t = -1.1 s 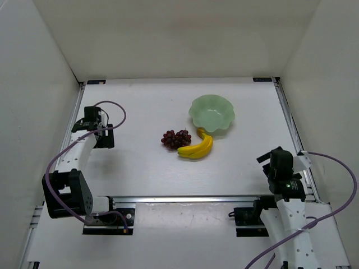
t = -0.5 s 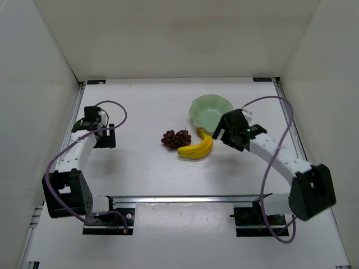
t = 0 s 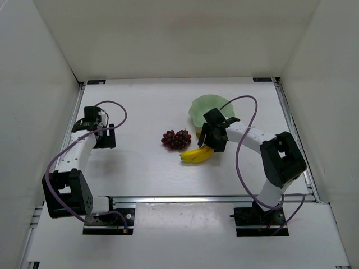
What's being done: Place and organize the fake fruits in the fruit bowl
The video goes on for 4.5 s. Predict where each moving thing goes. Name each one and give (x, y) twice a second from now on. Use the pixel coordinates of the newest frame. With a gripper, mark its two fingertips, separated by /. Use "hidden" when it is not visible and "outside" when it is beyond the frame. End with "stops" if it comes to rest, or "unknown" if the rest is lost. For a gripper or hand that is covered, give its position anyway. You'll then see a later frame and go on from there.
yellow banana bunch: (200, 151) (207, 140) (212, 117) stops
dark red grape bunch: (176, 139) (176, 139) (176, 139) (176, 139) (175, 140) (178, 126) hidden (207, 110) stops
robot's left gripper: (91, 148)/(110, 147) (91, 149)/(110, 148) (96, 145)/(114, 147) (139, 120)/(153, 130) (173, 138)/(181, 152) (174, 135)/(177, 141) (196, 86)/(201, 91) (205, 96)/(215, 110) (157, 76)/(173, 88) (70, 134)/(90, 134)
robot's right gripper: (200, 146)/(213, 150) (209, 137)/(219, 139) (217, 98)/(227, 100) (213, 105)/(230, 107) (229, 106)/(248, 111) (233, 109)/(252, 115) (241, 117)/(258, 126) (256, 114)/(272, 126) (257, 123)/(273, 135) (256, 132)/(271, 145)

